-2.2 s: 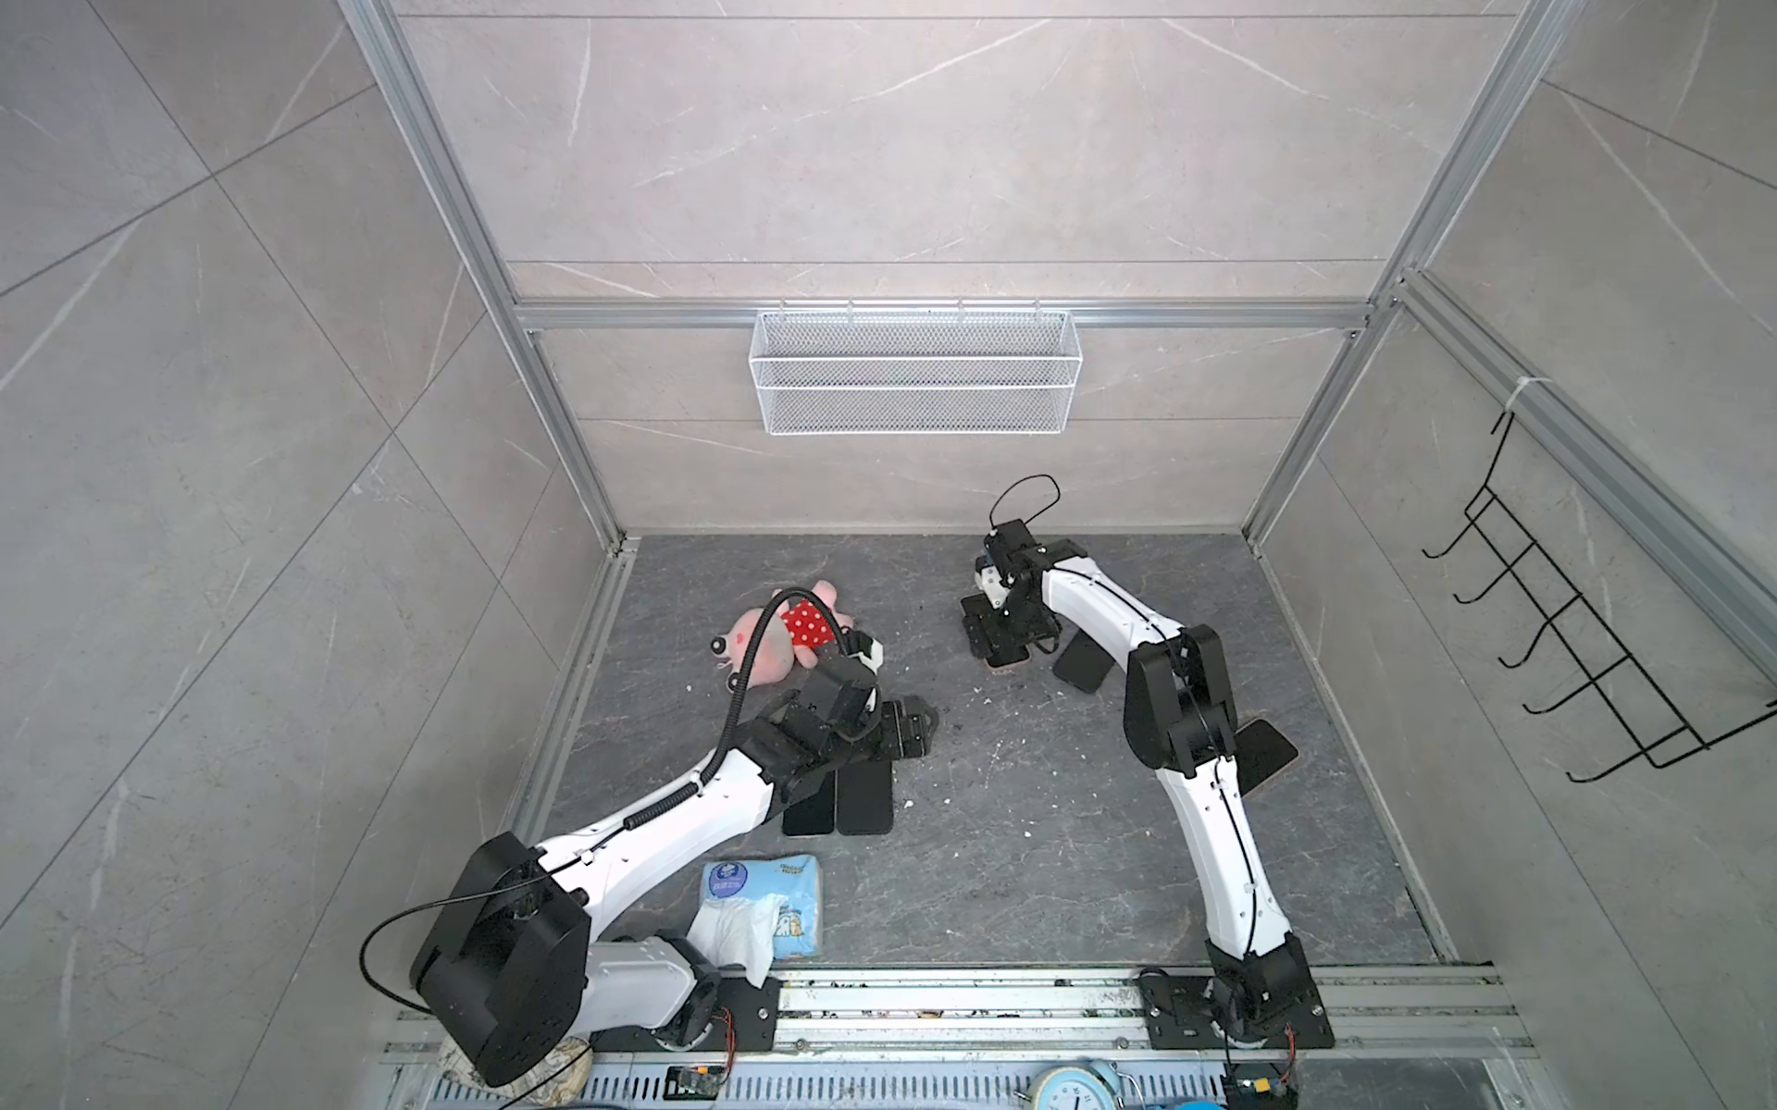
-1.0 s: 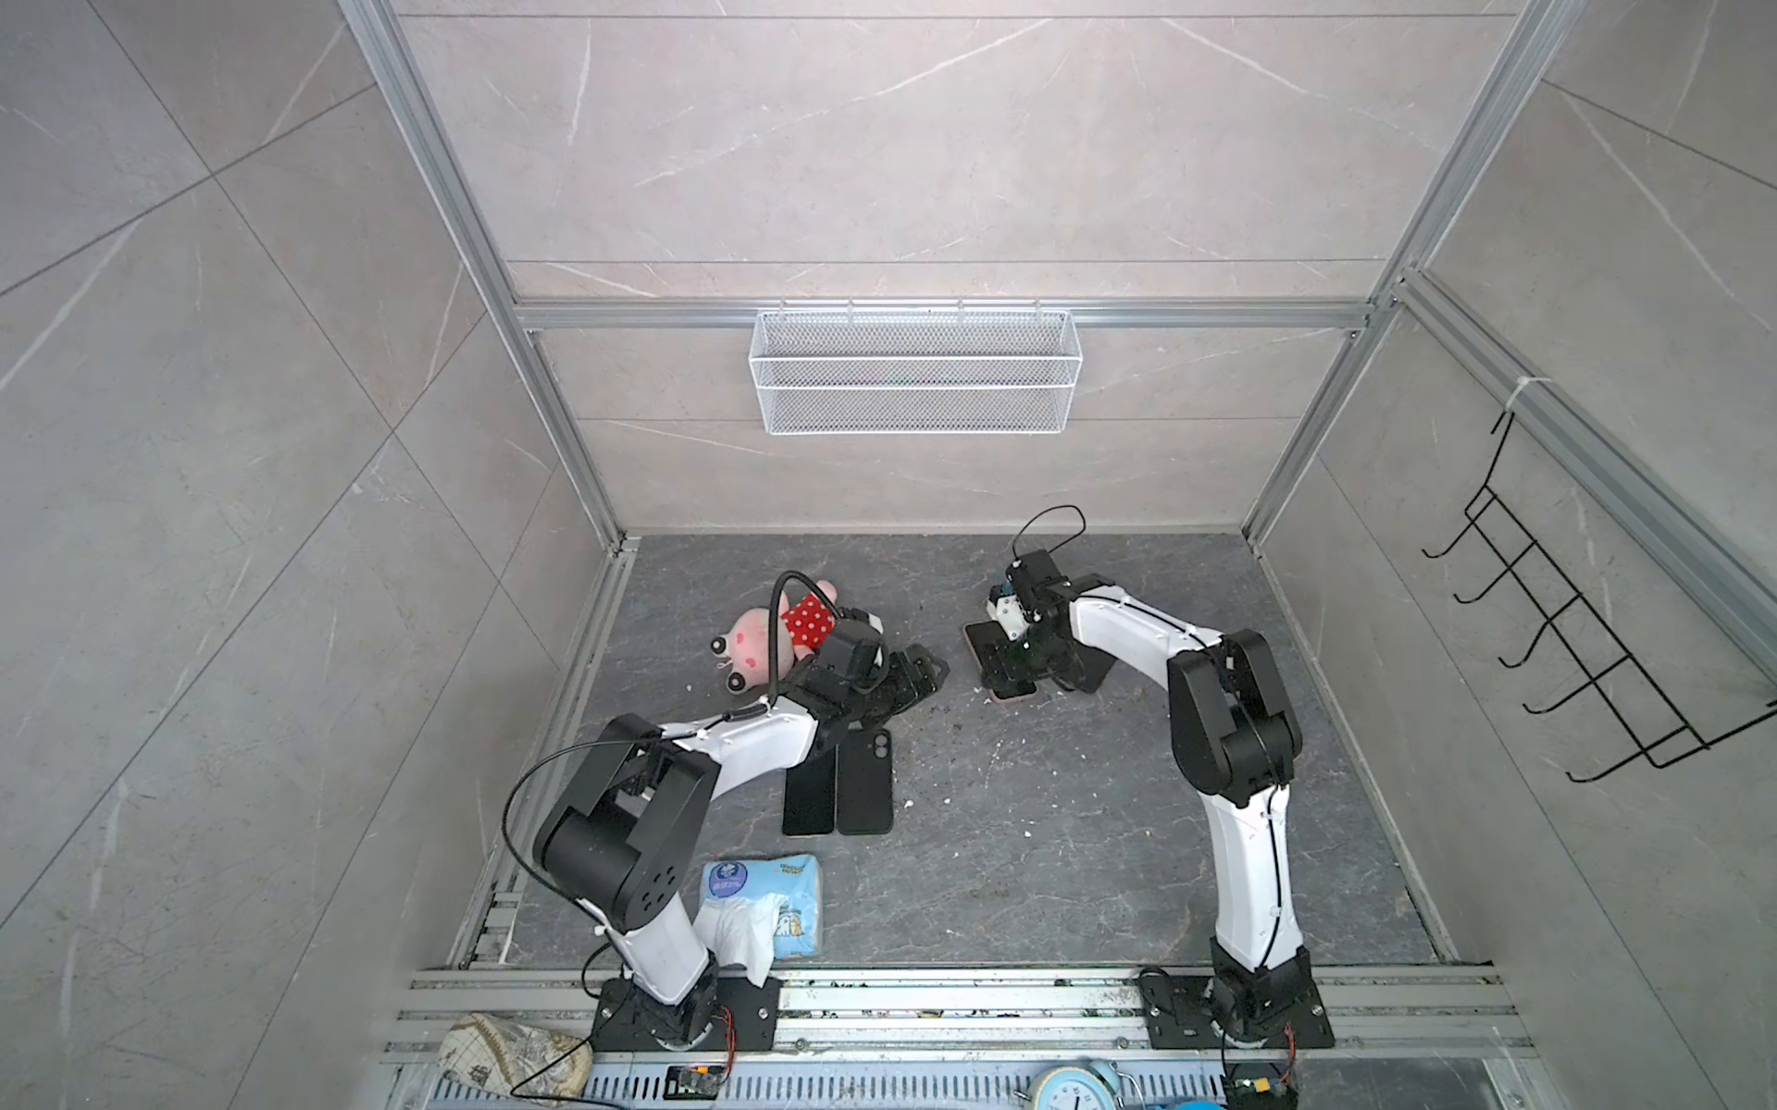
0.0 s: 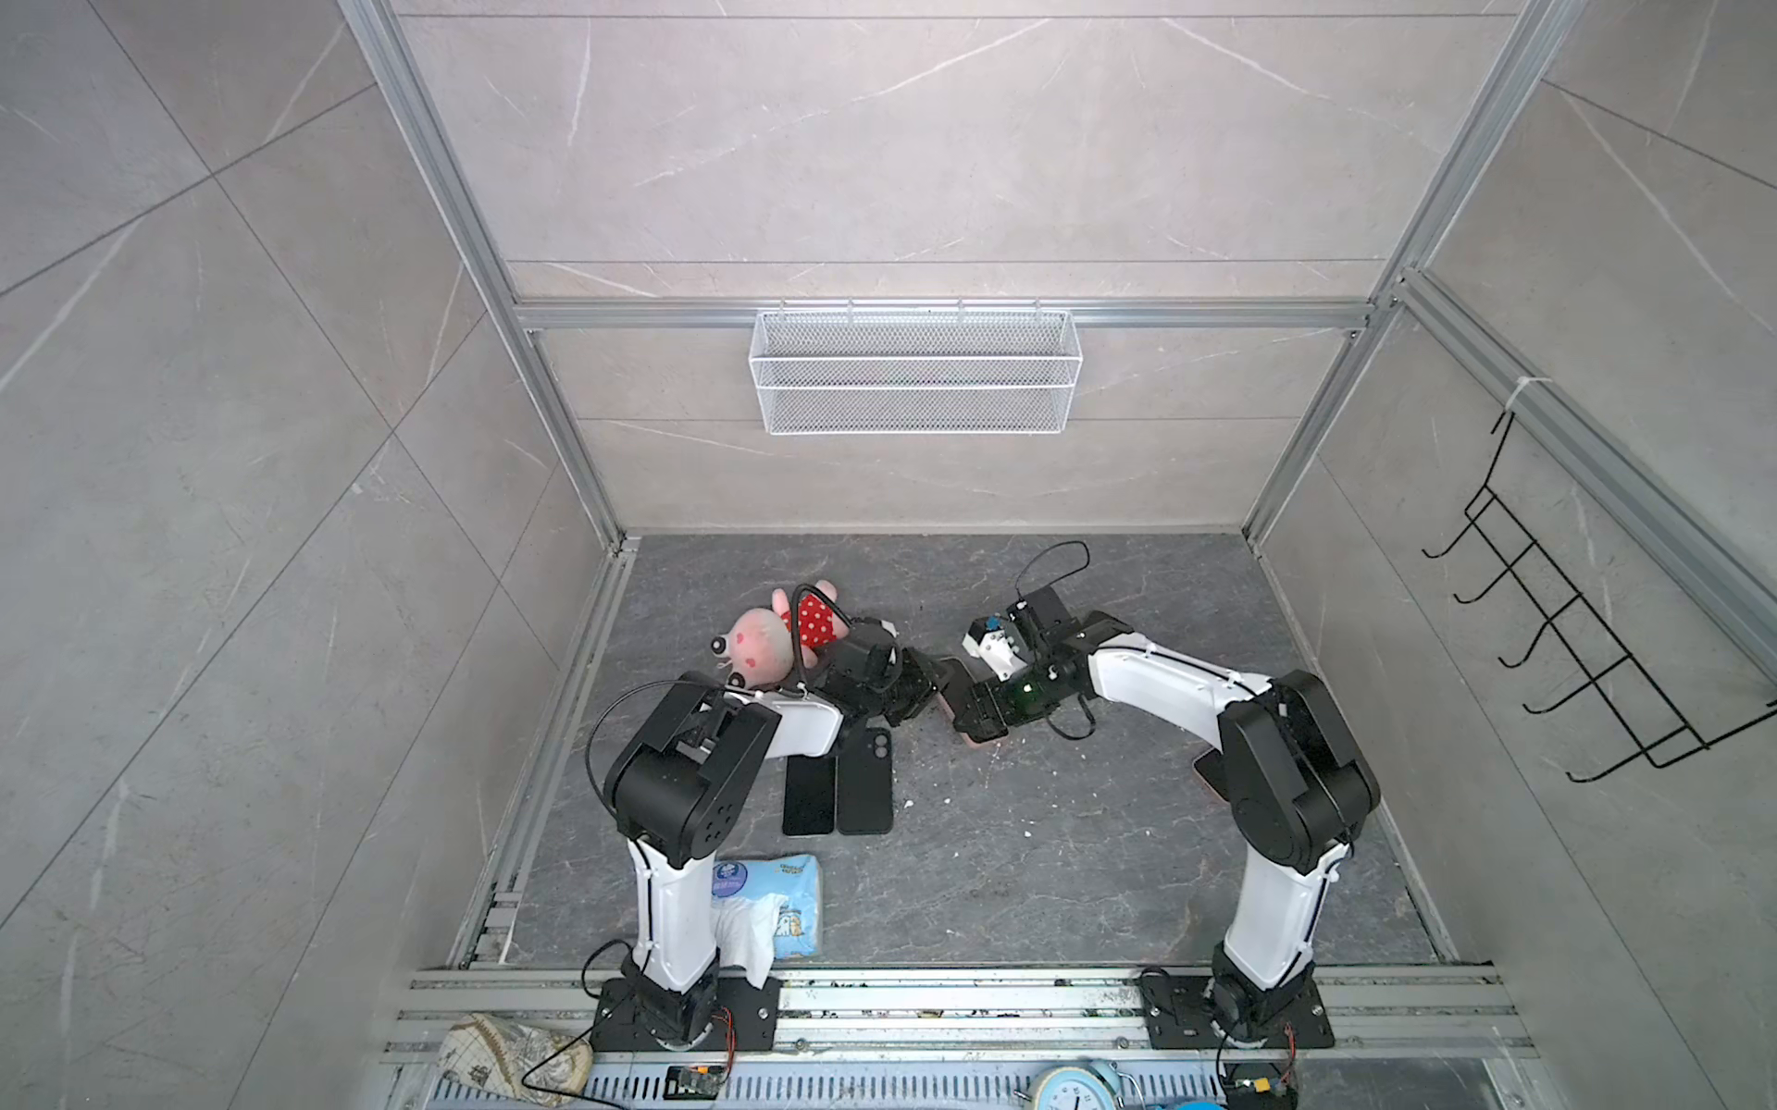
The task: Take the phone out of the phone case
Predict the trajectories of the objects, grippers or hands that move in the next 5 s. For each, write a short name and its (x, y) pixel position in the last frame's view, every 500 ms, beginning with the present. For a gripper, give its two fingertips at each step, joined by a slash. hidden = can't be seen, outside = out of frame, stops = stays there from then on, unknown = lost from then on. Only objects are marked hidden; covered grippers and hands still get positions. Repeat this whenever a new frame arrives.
black smartphone: (969, 705) (947, 682) (925, 649) (938, 616) (944, 616) (941, 615) (943, 627) (958, 638) (945, 651) (933, 663) (938, 667)
pink phone case: (969, 705) (947, 682) (925, 649) (938, 616) (944, 616) (941, 615) (943, 627) (958, 638) (945, 651) (933, 663) (938, 667)
left gripper: (941, 669)/(936, 688) (923, 652)/(917, 668) (900, 624)/(897, 638) (908, 597)/(905, 613) (914, 599)/(911, 613) (911, 599)/(908, 613) (915, 609)/(912, 625) (930, 614)/(927, 631) (930, 620)/(923, 634) stops
right gripper: (958, 719)/(991, 702) (970, 697)/(993, 704) (980, 680)/(994, 702) (955, 672)/(969, 691) (952, 672)/(966, 691) (952, 670)/(965, 692) (957, 679)/(970, 704) (988, 688)/(1002, 734) (983, 703)/(987, 744) (978, 718)/(972, 753) (975, 721)/(966, 752)

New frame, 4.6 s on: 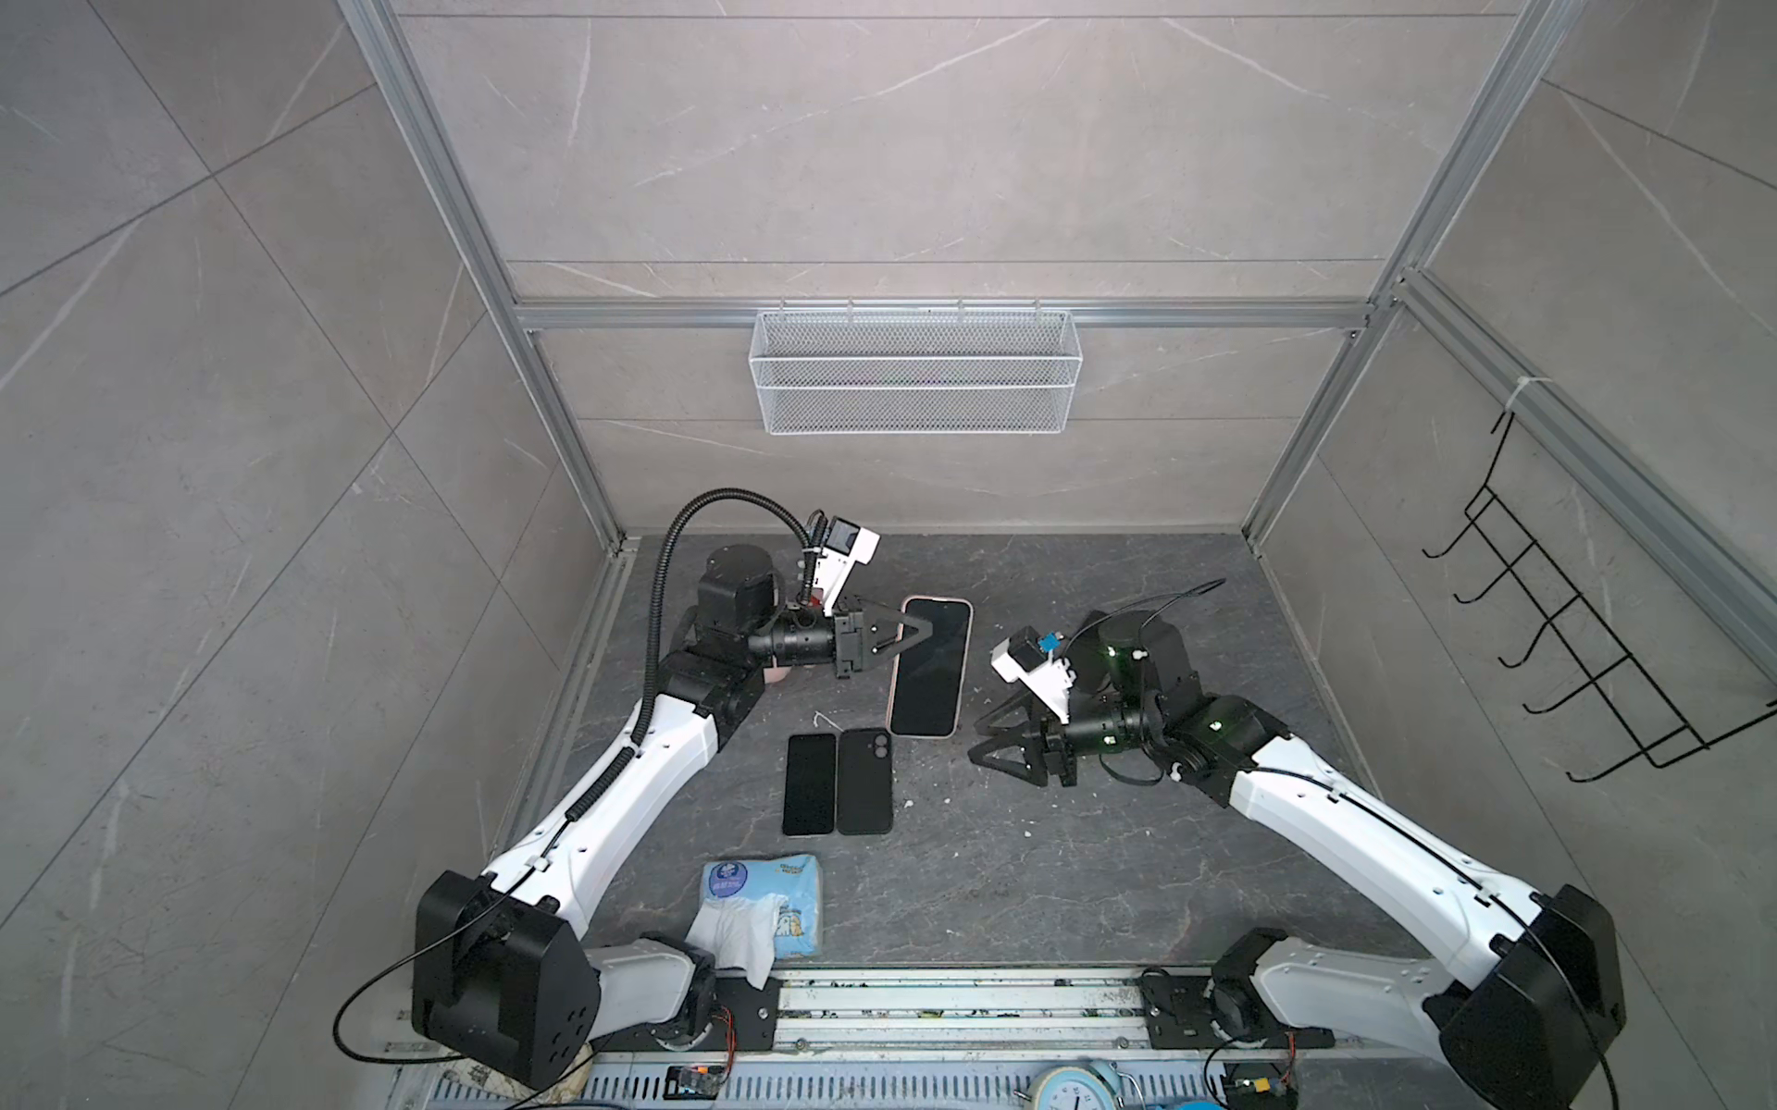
black smartphone: (930, 666) (941, 668) (947, 669) (947, 669) (950, 666) (955, 666) (958, 641) stops
pink phone case: (930, 666) (941, 668) (947, 669) (947, 669) (950, 666) (955, 666) (958, 641) stops
left gripper: (930, 627)/(919, 638) (941, 629)/(929, 640) (947, 630)/(936, 641) (947, 630)/(936, 641) (952, 627)/(941, 638) (955, 624)/(944, 635) (963, 591)/(952, 608) (961, 598)/(950, 612) (952, 591)/(943, 607) stops
right gripper: (977, 721)/(969, 755) (974, 721)/(966, 751) (972, 721)/(961, 746) (972, 719)/(961, 744) (975, 713)/(963, 735) (980, 716)/(969, 741) (977, 702)/(963, 719) (1010, 700)/(996, 712) (996, 695)/(989, 708) stops

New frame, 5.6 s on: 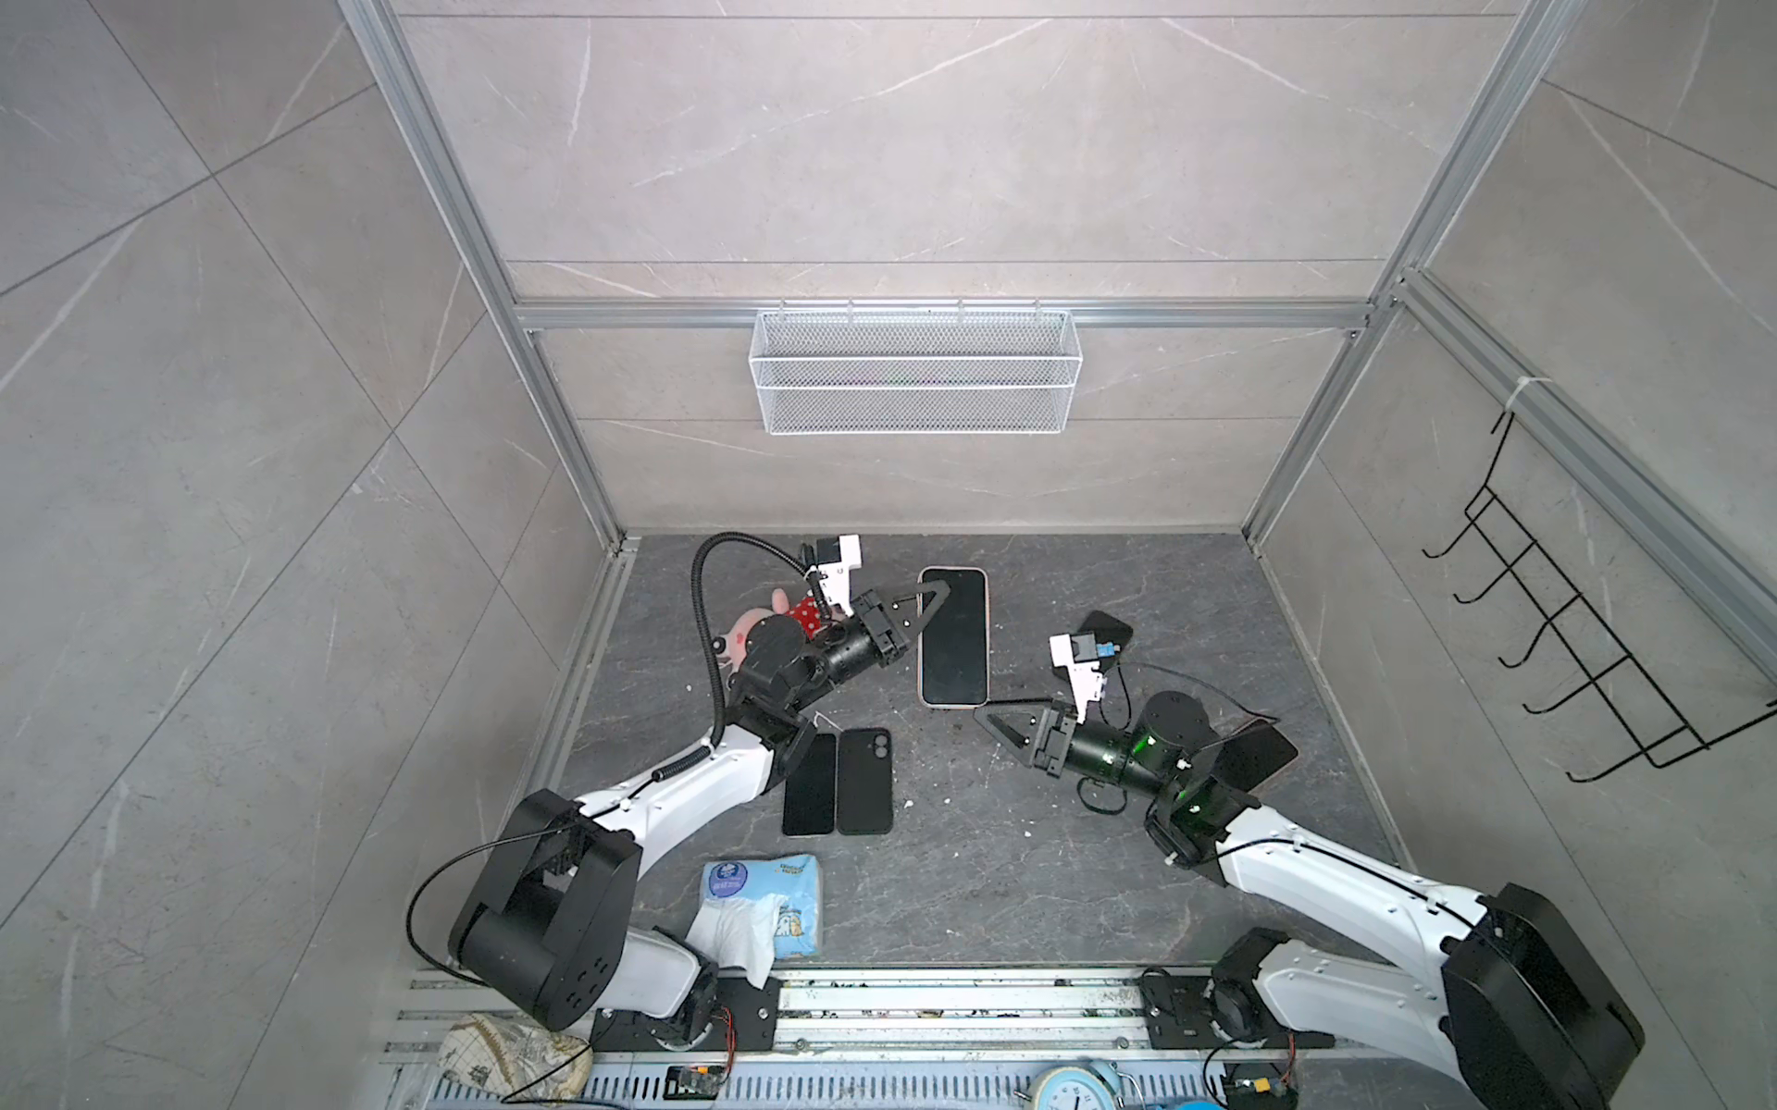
black smartphone: (952, 635) (955, 647) (961, 666) (972, 715) (972, 729) (970, 741) hidden hidden hidden (933, 764) (931, 774)
pink phone case: (952, 635) (955, 647) (961, 669) (972, 720) (975, 734) (983, 744) hidden hidden hidden (1010, 762) (1008, 763)
left gripper: (947, 586)/(938, 602) (950, 597)/(941, 613) (955, 616)/(947, 633) (981, 692)/(968, 711) (988, 745)/(979, 769) (991, 759)/(980, 782) (993, 756)/(980, 780) (992, 755)/(978, 780) (975, 772)/(962, 792) (960, 788)/(950, 805) (956, 795)/(946, 813)
right gripper: (986, 702)/(986, 716) (991, 705)/(983, 719) (997, 708)/(991, 730) (1006, 740)/(1001, 762) (1008, 753)/(1002, 775) (1004, 757)/(1000, 779) (1007, 760)/(1004, 782) (1010, 763)/(1007, 785) (1022, 769)/(1017, 790) (1032, 775)/(1025, 796) (1038, 778)/(1032, 800)

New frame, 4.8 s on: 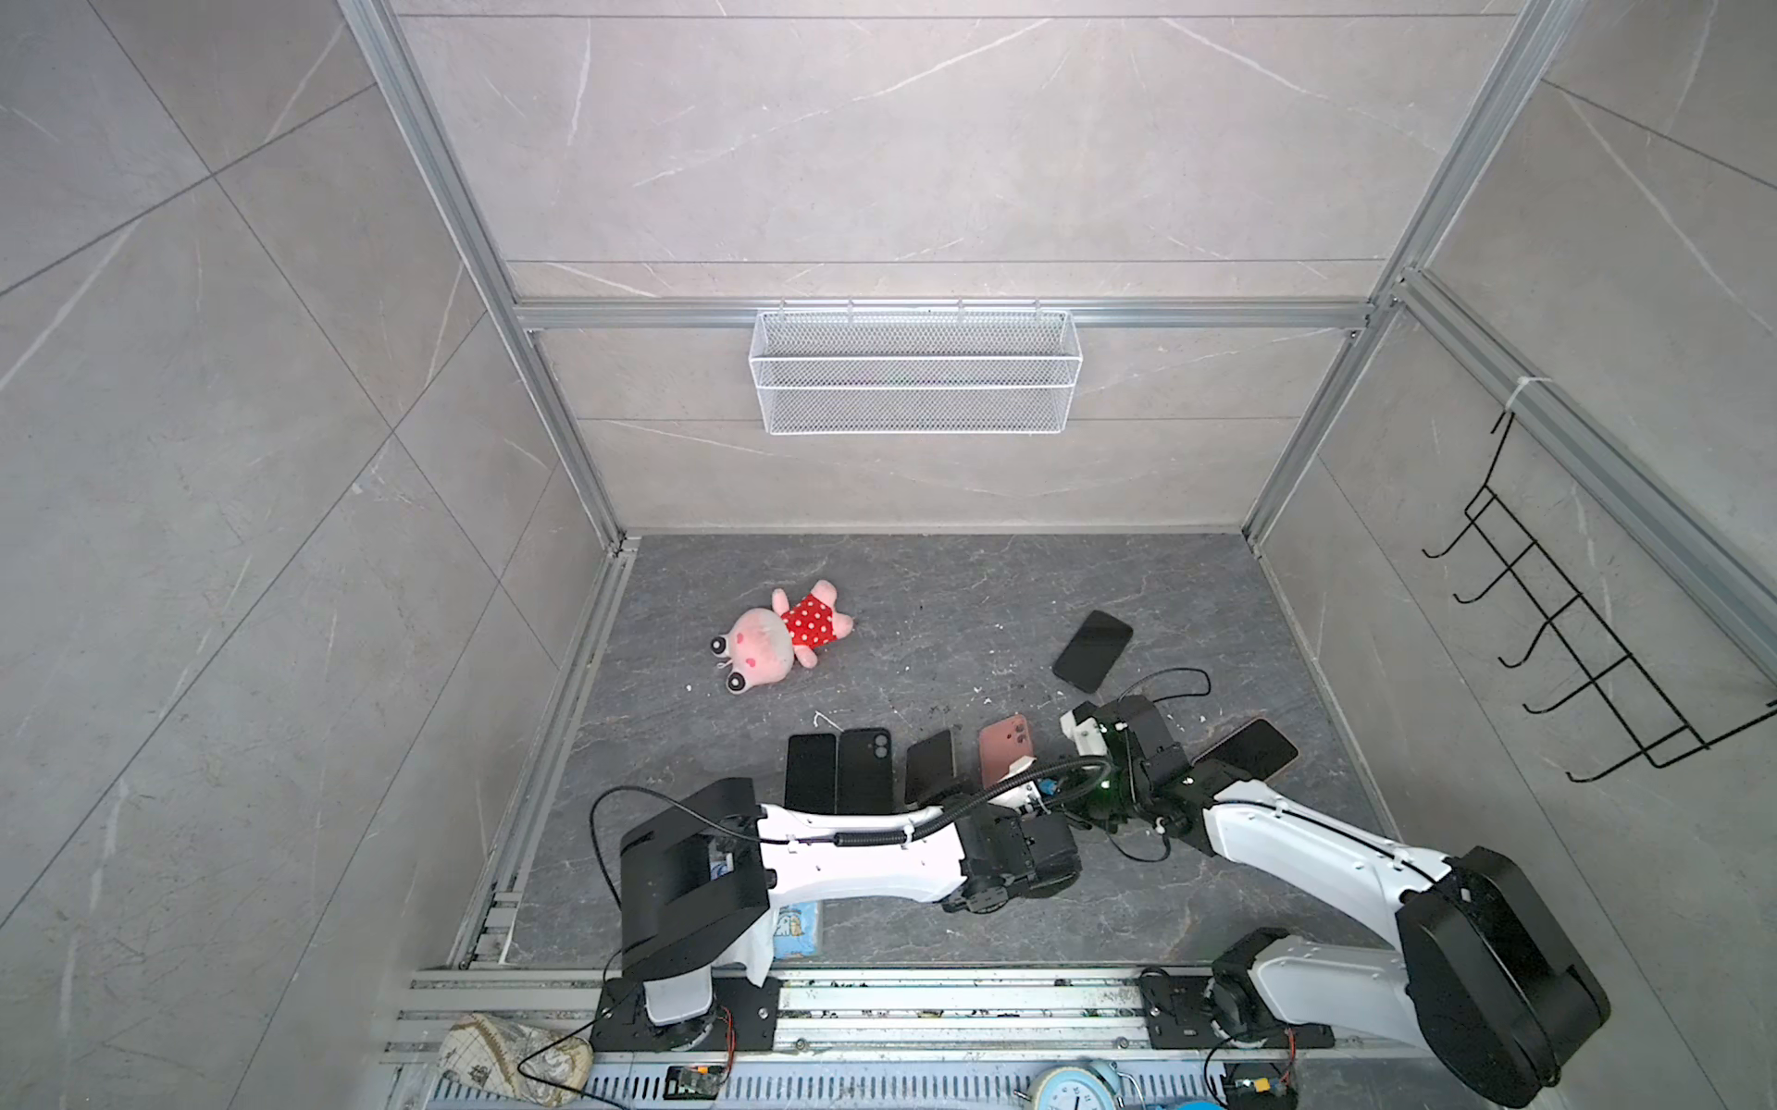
pink phone case: (1008, 760) (1008, 767) (1006, 774) (994, 775) (971, 780) stops
left gripper: (955, 791)/(947, 810) (958, 800)/(944, 817) (957, 805)/(943, 821) (947, 807)/(934, 824) (925, 812)/(917, 831) (927, 792)/(919, 821) (929, 772)/(921, 811) (929, 761)/(920, 807) (926, 764)/(915, 811) (920, 769)/(910, 814) (913, 773)/(904, 816)
right gripper: (1036, 777)/(1030, 799) (1043, 779)/(1035, 802) (1042, 780)/(1033, 803) (1027, 781)/(1018, 805) (1006, 780)/(995, 800) (1025, 739)/(1016, 765) (1044, 699)/(1037, 729) (1056, 661)/(1053, 697) (1058, 637)/(1063, 675) (1058, 642)/(1076, 675) (1058, 648)/(1089, 676)

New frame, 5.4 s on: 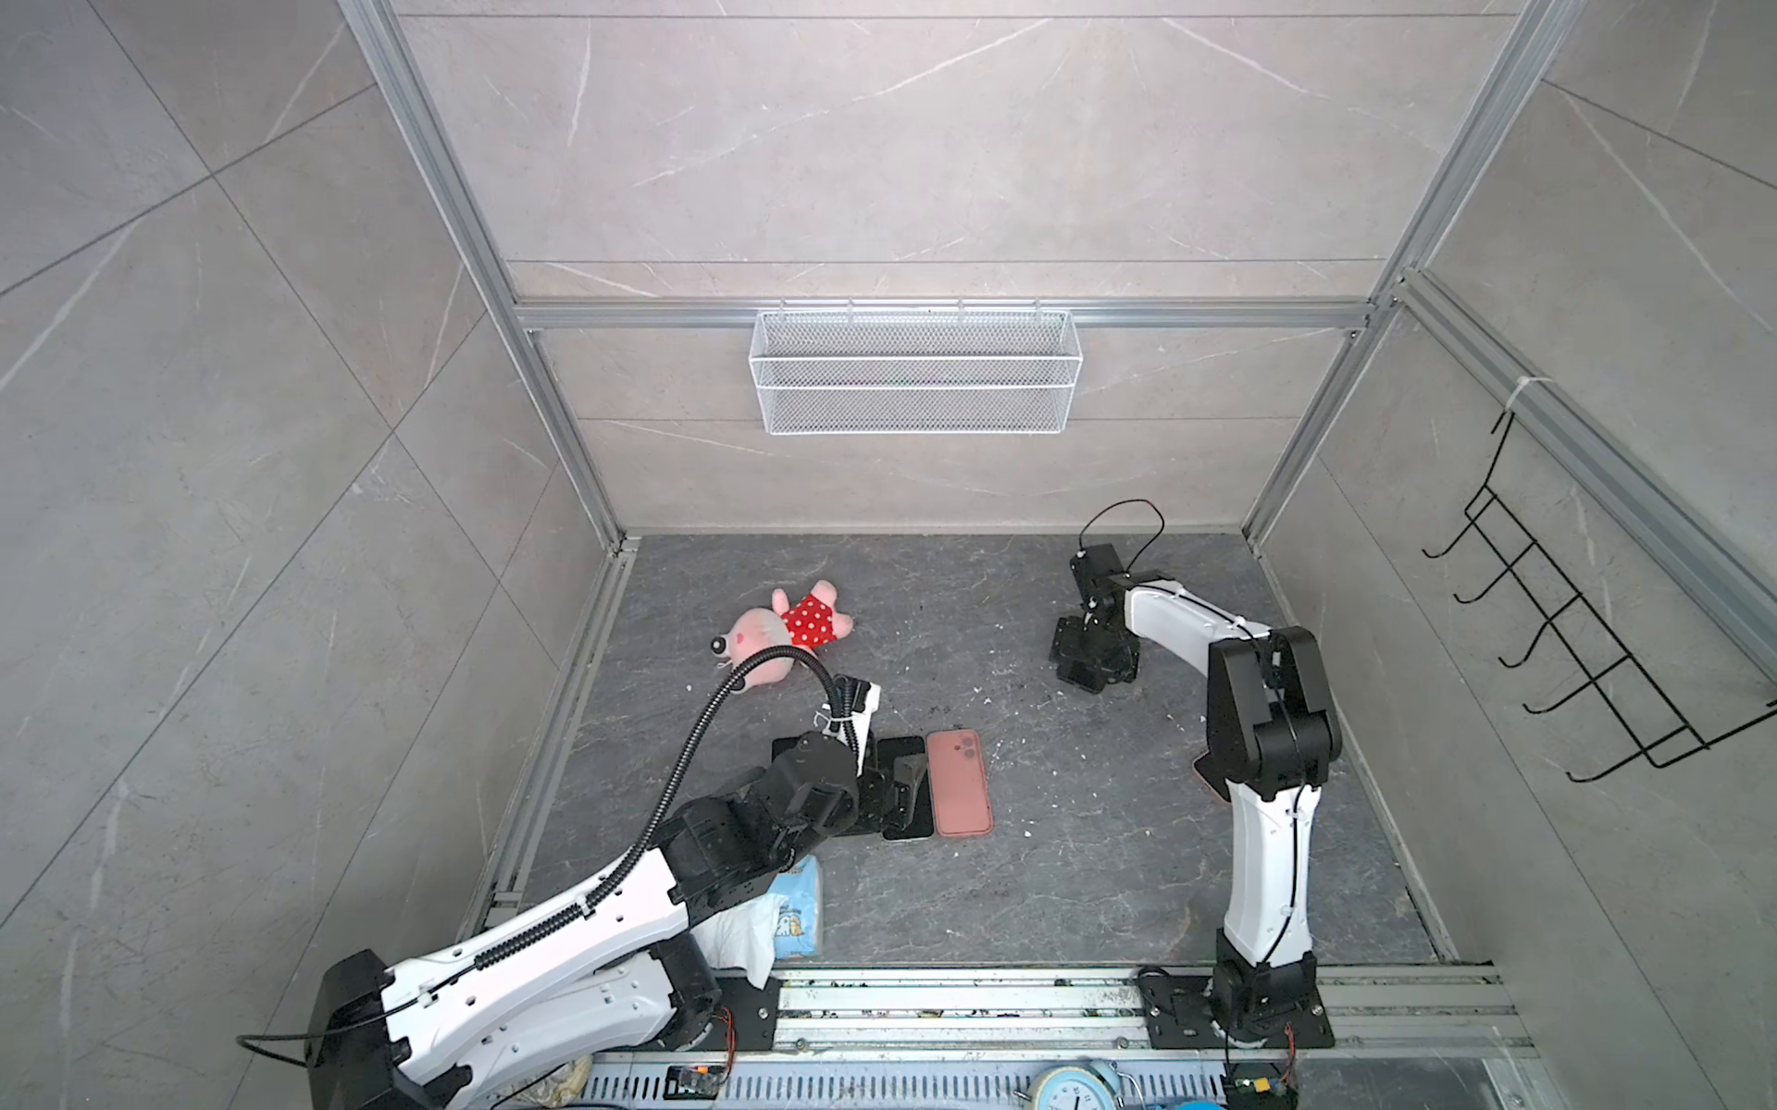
smartphone in black case: (1091, 652) (1092, 666) (1094, 680) (1094, 683) (1094, 683) (1096, 690) (1081, 695) (1036, 704) (1005, 714) (998, 718) (962, 690)
left gripper: (908, 777)/(900, 819) (932, 743)/(925, 782) (956, 709)/(950, 745) (963, 702)/(955, 738) (963, 702)/(955, 738) (963, 699)/(955, 735) (971, 692)/(965, 723) (966, 685)/(962, 713) (958, 685)/(955, 712) (967, 688)/(962, 711) (936, 667)/(932, 686)
right gripper: (1058, 652)/(1100, 677) (1060, 662)/(1106, 682) (1063, 672)/(1112, 687) (1059, 661)/(1118, 679) (1060, 662)/(1119, 679) (1066, 670)/(1121, 687) (1056, 682)/(1104, 693) (1016, 705)/(1060, 705) (985, 721)/(1030, 715) (978, 724)/(1023, 718) (994, 703)/(1032, 725)

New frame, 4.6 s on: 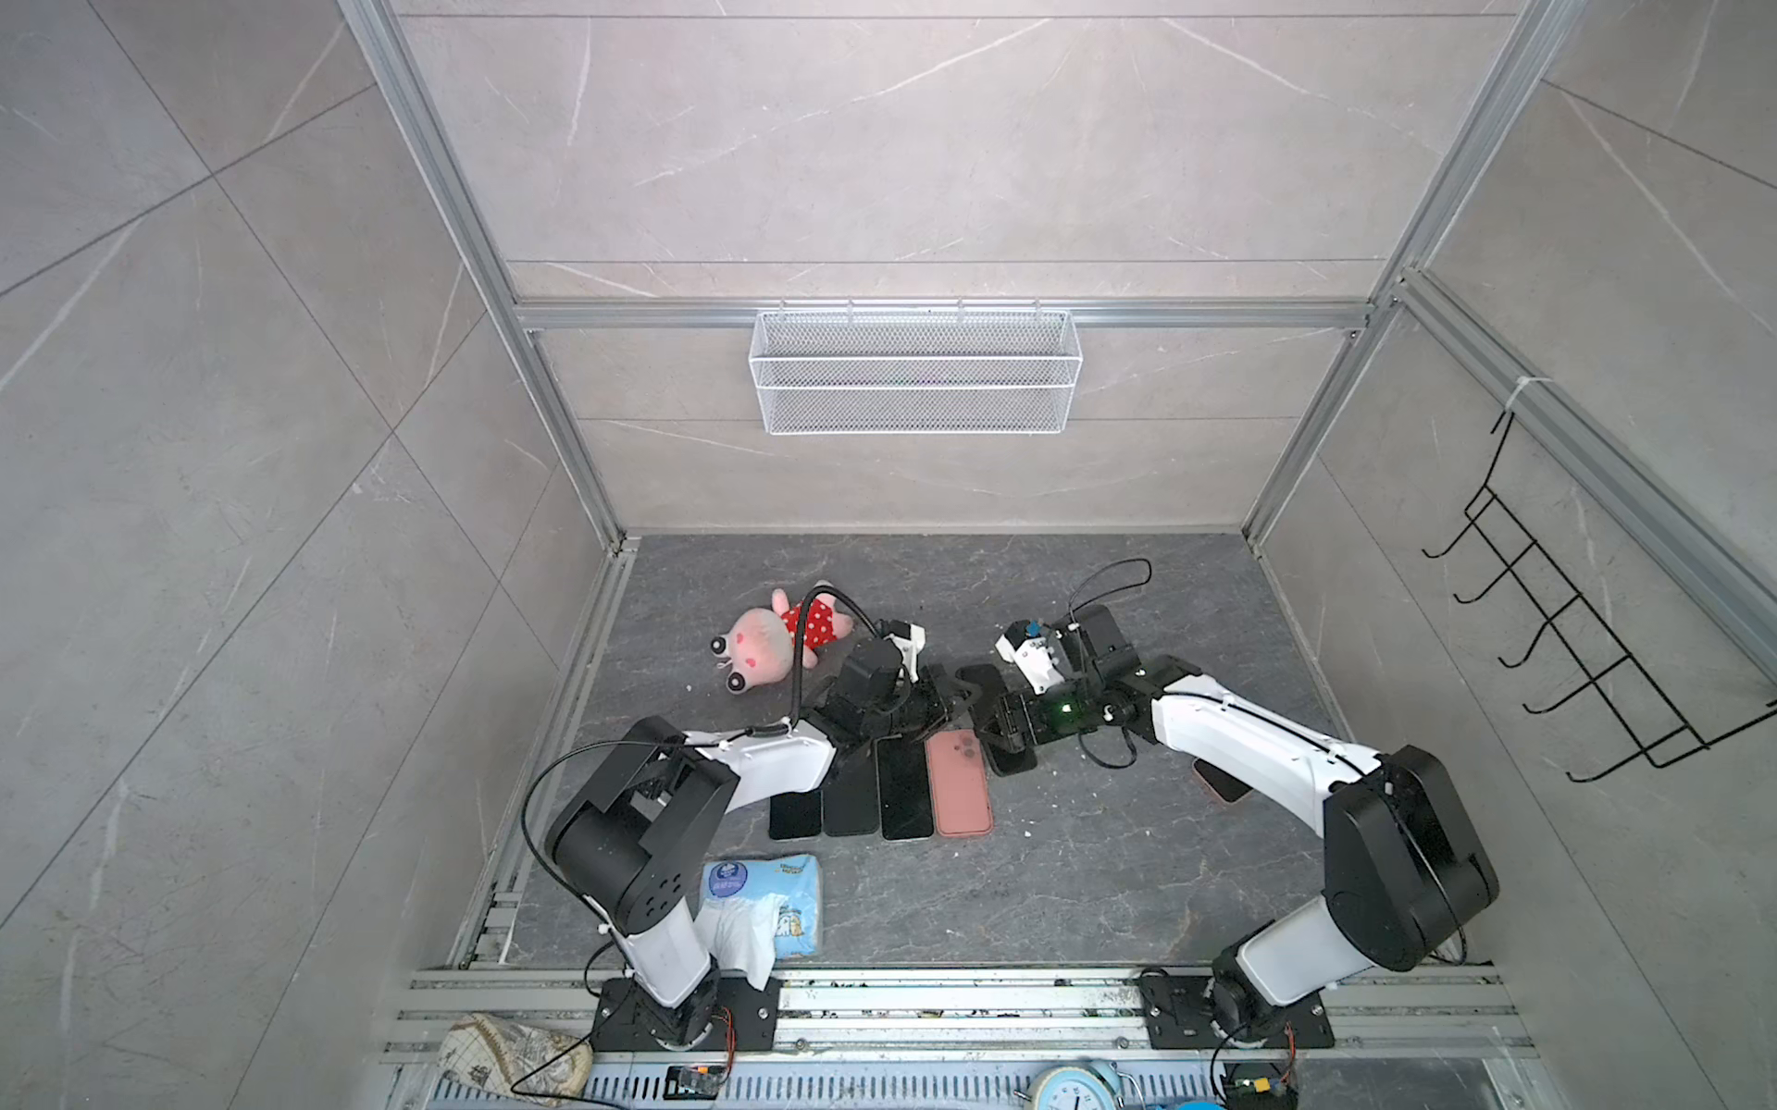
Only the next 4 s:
smartphone in black case: (997, 719) (953, 683) (940, 652) (950, 630) (950, 630) (950, 630) (952, 638) (960, 643) (922, 618)
left gripper: (969, 688)/(963, 710) (927, 662)/(924, 680) (911, 639)/(907, 653) (916, 624)/(911, 633) (916, 624)/(911, 633) (916, 623)/(911, 633) (919, 629)/(913, 640) (927, 630)/(921, 644) (891, 601)/(886, 615)
right gripper: (977, 724)/(1022, 719) (998, 698)/(1035, 726) (1000, 682)/(1023, 719) (986, 678)/(995, 702) (974, 681)/(986, 704) (966, 683)/(980, 705) (966, 688)/(980, 710) (984, 699)/(1009, 744) (978, 725)/(1011, 762)

